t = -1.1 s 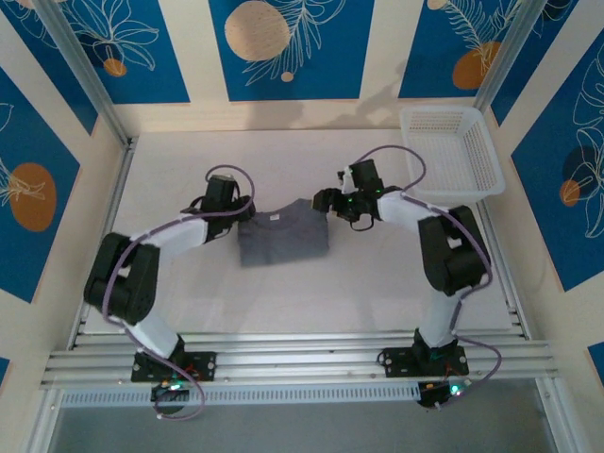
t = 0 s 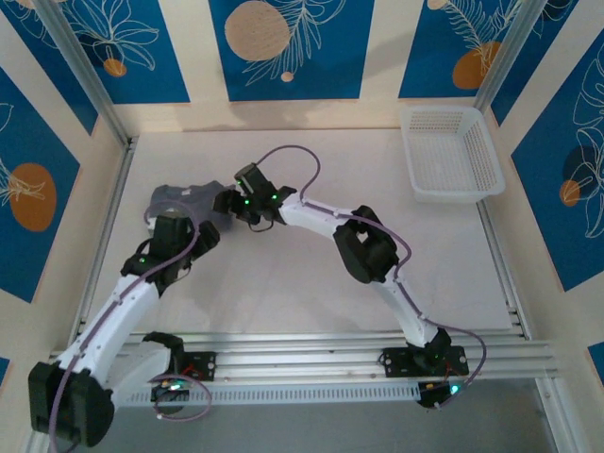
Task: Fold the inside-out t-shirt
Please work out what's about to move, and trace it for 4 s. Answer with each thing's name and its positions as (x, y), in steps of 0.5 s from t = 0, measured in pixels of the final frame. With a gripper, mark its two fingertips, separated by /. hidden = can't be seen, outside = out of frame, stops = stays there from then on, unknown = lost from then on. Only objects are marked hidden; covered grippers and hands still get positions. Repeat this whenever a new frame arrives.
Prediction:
folded gray t-shirt: (190, 208) (190, 204) (192, 194) (192, 172) (193, 155) stops
robot's left gripper: (184, 250)/(210, 232) (189, 243)/(200, 223) (194, 221)/(201, 204) (196, 196)/(202, 179) (197, 175)/(202, 159) (187, 173)/(199, 152) (177, 211)/(210, 204) (174, 228)/(207, 227) (176, 221)/(208, 221)
robot's right gripper: (218, 207)/(238, 213) (286, 204)/(306, 213) (306, 217)/(327, 226) (302, 216)/(324, 224) (302, 217)/(324, 225) (322, 207)/(345, 215) (393, 222)/(427, 229) (387, 218)/(416, 220) (383, 212)/(414, 213)

